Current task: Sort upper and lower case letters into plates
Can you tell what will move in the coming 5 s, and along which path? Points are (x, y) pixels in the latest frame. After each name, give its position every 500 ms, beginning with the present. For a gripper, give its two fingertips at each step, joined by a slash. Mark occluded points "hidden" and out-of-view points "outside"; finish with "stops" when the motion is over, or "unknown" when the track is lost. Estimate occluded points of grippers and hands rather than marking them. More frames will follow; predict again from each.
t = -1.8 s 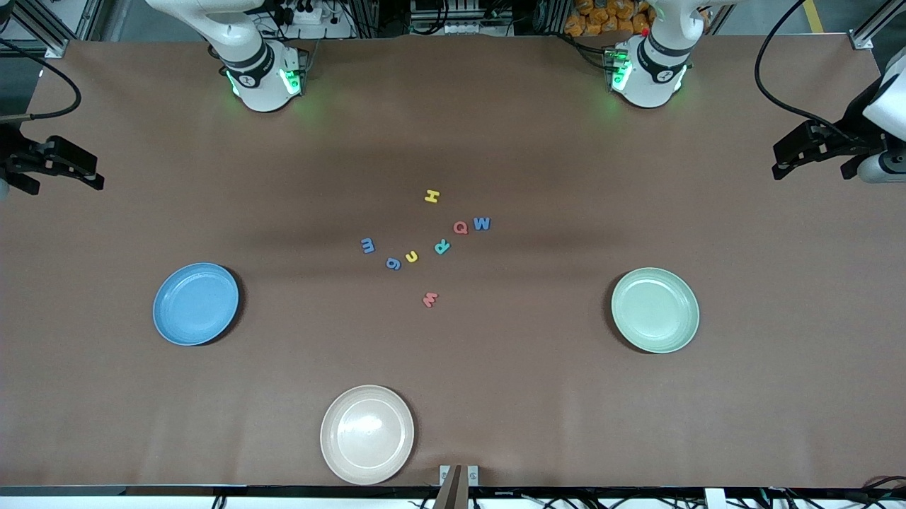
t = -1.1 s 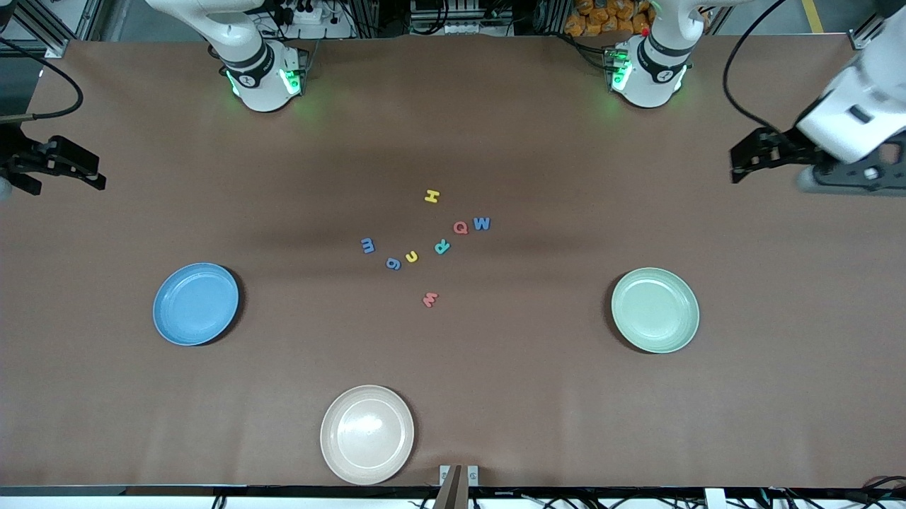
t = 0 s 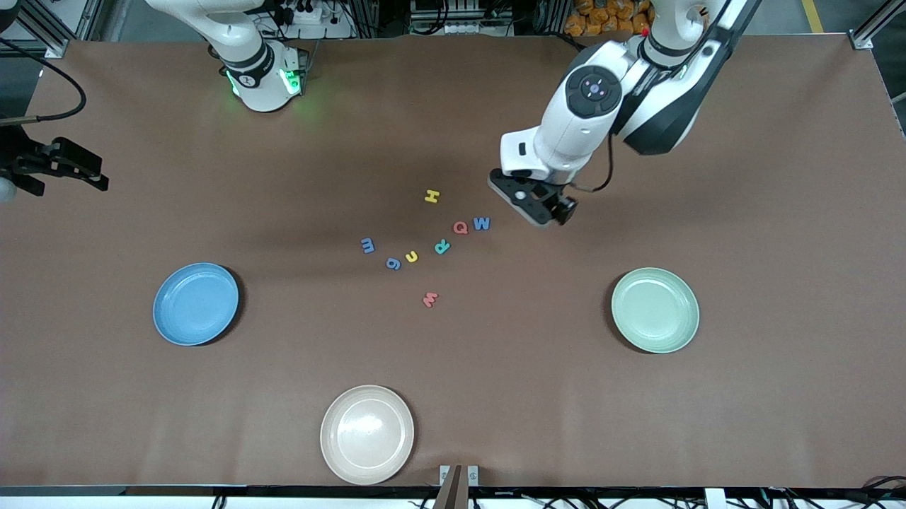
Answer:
blue letter W: (481, 223) (481, 223) (481, 223) (481, 223) (481, 223) (481, 223) (508, 246) (553, 276) (611, 301) (651, 318) (651, 318)
robot's left gripper: (513, 191)/(546, 219) (489, 191)/(505, 225) (476, 194)/(484, 225) (480, 200)/(484, 229) (481, 203)/(485, 229) (480, 212)/(483, 232) (495, 241)/(498, 252) (565, 273)/(576, 284) (666, 301)/(682, 307) (659, 311)/(694, 320) (717, 309)/(772, 315)
robot's right gripper: (48, 191)/(106, 186) (48, 193)/(107, 188) (52, 194)/(111, 189) (56, 195)/(114, 189) (56, 198)/(114, 192) (58, 199)/(116, 194) (59, 200)/(117, 194) (60, 200)/(118, 195) (85, 205)/(141, 198) (171, 226)/(221, 213) (275, 263)/(317, 246)

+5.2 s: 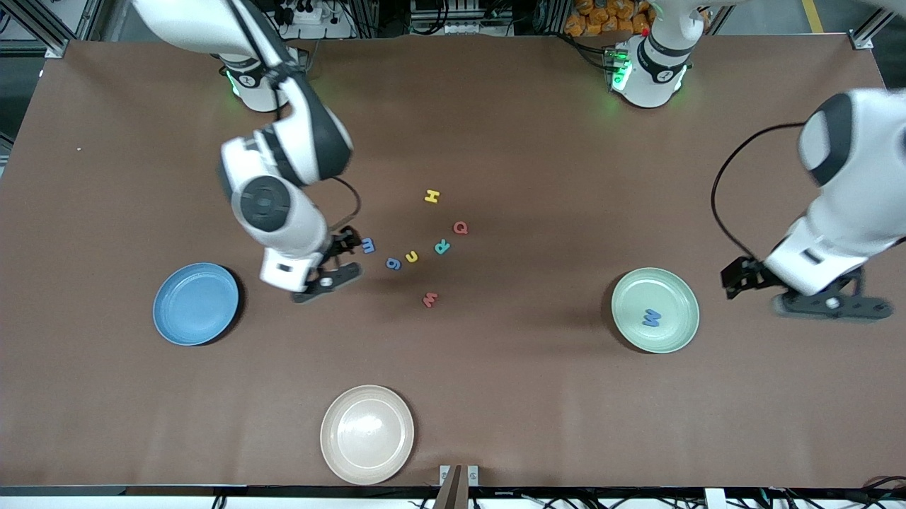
robot's left gripper: (731, 296)/(788, 300) (793, 232)/(853, 230) (772, 197)/(835, 199) (755, 191)/(817, 194) (756, 192)/(819, 194) (760, 192)/(822, 194) (762, 192)/(825, 194) (764, 192)/(826, 194) (768, 193)/(830, 194) (734, 191)/(796, 196) (633, 201)/(689, 210)
robot's right gripper: (309, 269)/(349, 250) (377, 255)/(410, 233) (392, 258)/(425, 241) (384, 269)/(414, 247) (396, 273)/(419, 245) (402, 268)/(423, 241) (401, 266)/(424, 240) (407, 262)/(422, 245) (407, 265)/(414, 257) (364, 287)/(373, 280) (263, 303)/(274, 299)

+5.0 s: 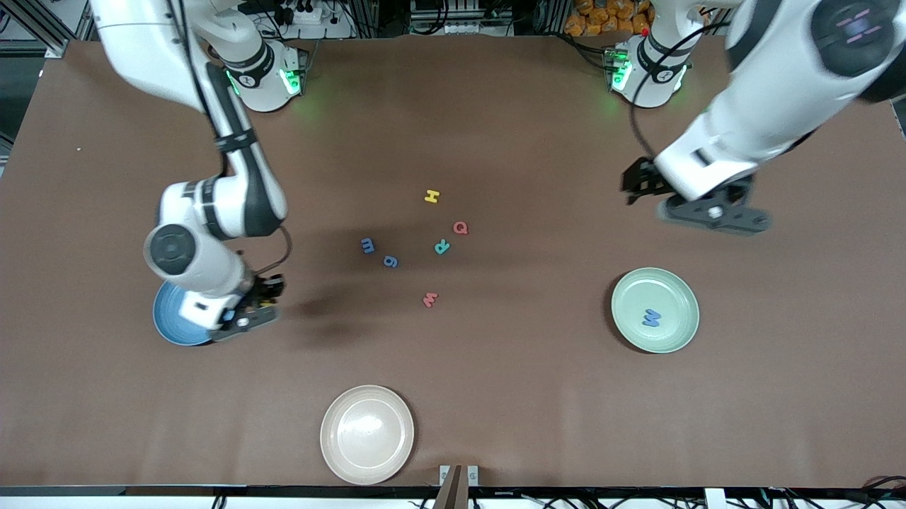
robot's left gripper: (632, 201)/(688, 210) (537, 219)/(585, 222) (482, 235)/(524, 227) (468, 233)/(504, 221) (457, 233)/(490, 219) (450, 232)/(481, 220) (452, 232)/(480, 222) (460, 234)/(472, 229) (478, 252)/(490, 246) (538, 279)/(551, 273) (620, 298)/(635, 291)
robot's right gripper: (262, 303)/(273, 299) (188, 300)/(199, 298) (163, 300)/(194, 295) (185, 303)/(223, 293) (228, 297)/(265, 282) (267, 290)/(304, 274) (287, 286)/(323, 270) (298, 291)/(332, 270) (322, 289)/(354, 265) (350, 287)/(376, 259) (371, 287)/(392, 258)

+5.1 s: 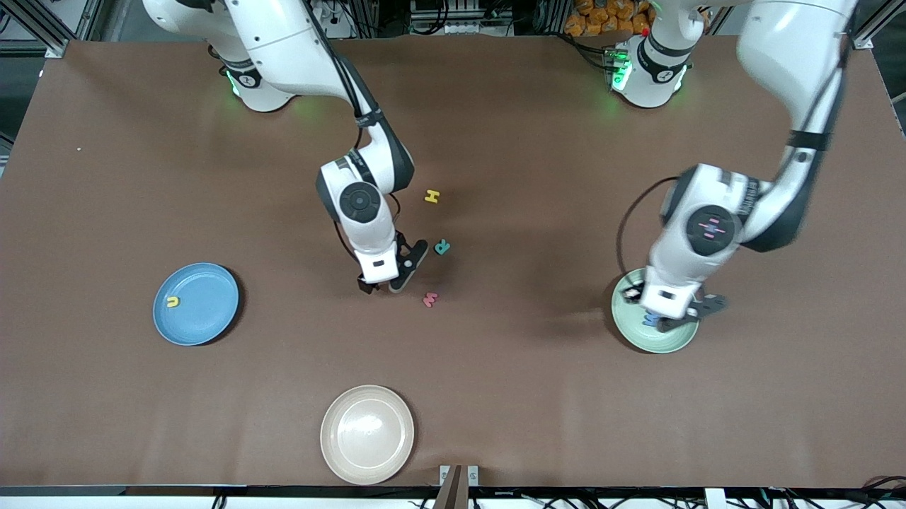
robot's left gripper: (638, 300)/(652, 294) (659, 303)/(673, 297) (657, 307)/(681, 296) (643, 309)/(679, 292) (611, 304)/(647, 285) (574, 297)/(607, 274) (522, 294)/(548, 266) (480, 282)/(505, 254) (456, 265)/(483, 241) (439, 257)/(465, 234) (430, 256)/(456, 234)
robot's right gripper: (376, 286)/(396, 257) (378, 284)/(397, 255) (377, 282)/(396, 254) (385, 275)/(392, 265) (382, 276)/(388, 268) (318, 305)/(327, 297) (217, 320)/(228, 315) (171, 313)/(194, 305) (170, 313)/(208, 298) (203, 311)/(238, 293) (221, 307)/(255, 288)

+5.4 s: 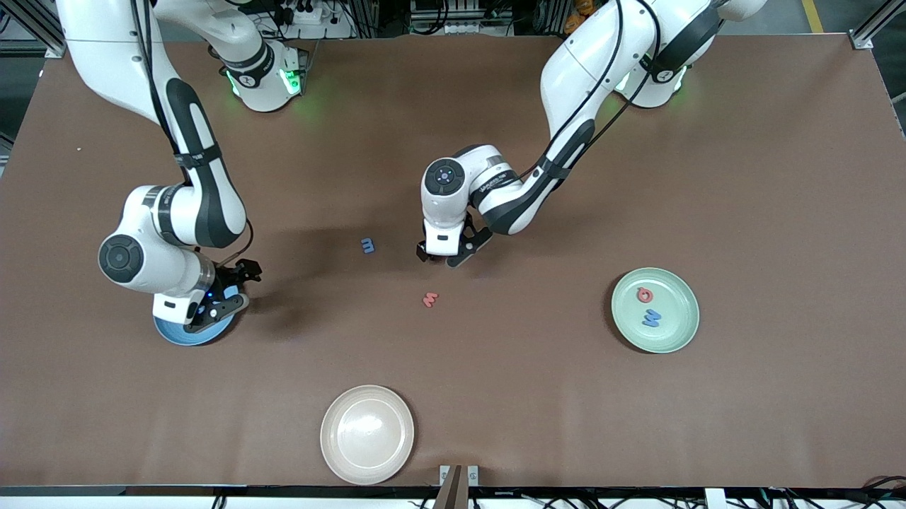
robot's left gripper: (431, 257)/(457, 235) (432, 256)/(454, 238) (435, 253)/(446, 244) (443, 270)/(454, 260) (488, 286)/(500, 275) (557, 294)/(571, 284) (611, 297)/(625, 288) (640, 301)/(655, 292) (654, 297)/(668, 289) (655, 301)/(669, 292) (640, 304)/(668, 287)
robot's right gripper: (222, 297)/(256, 278) (238, 282)/(272, 265) (266, 277)/(300, 259) (298, 268)/(333, 252) (332, 254)/(367, 242) (343, 251)/(377, 239) (347, 248)/(381, 238) (358, 249)/(375, 244) (359, 254)/(369, 251) (312, 277)/(323, 274) (214, 292)/(225, 288)

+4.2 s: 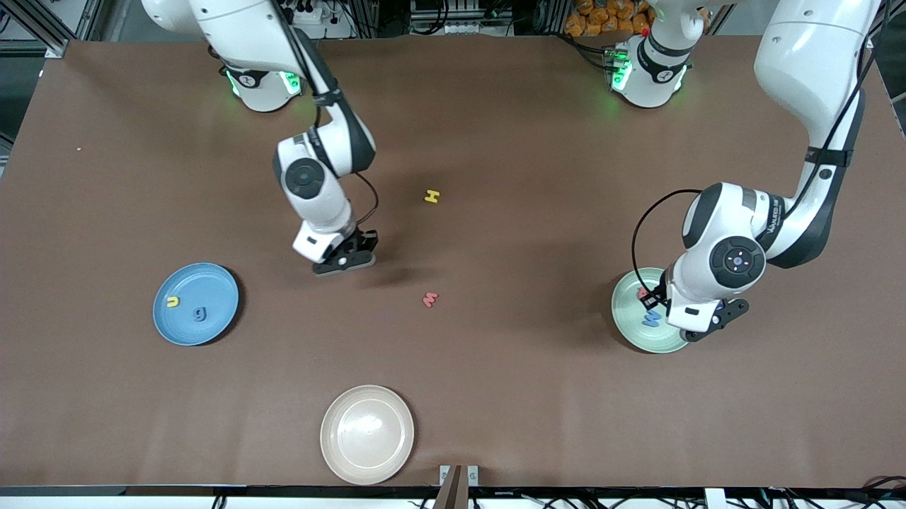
robot's left gripper: (654, 298)/(668, 289) (652, 302)/(670, 291) (631, 305)/(664, 285) (580, 294)/(612, 271) (529, 271)/(559, 246) (481, 241)/(505, 212) (445, 219)/(463, 190) (432, 211)/(448, 182) (429, 211)/(443, 183) (427, 211)/(441, 185) (428, 204)/(434, 195)
robot's right gripper: (351, 260)/(361, 257) (278, 287)/(289, 284) (205, 290)/(216, 286) (190, 293)/(222, 282) (200, 291)/(238, 284) (238, 293)/(276, 294) (253, 293)/(291, 300) stops

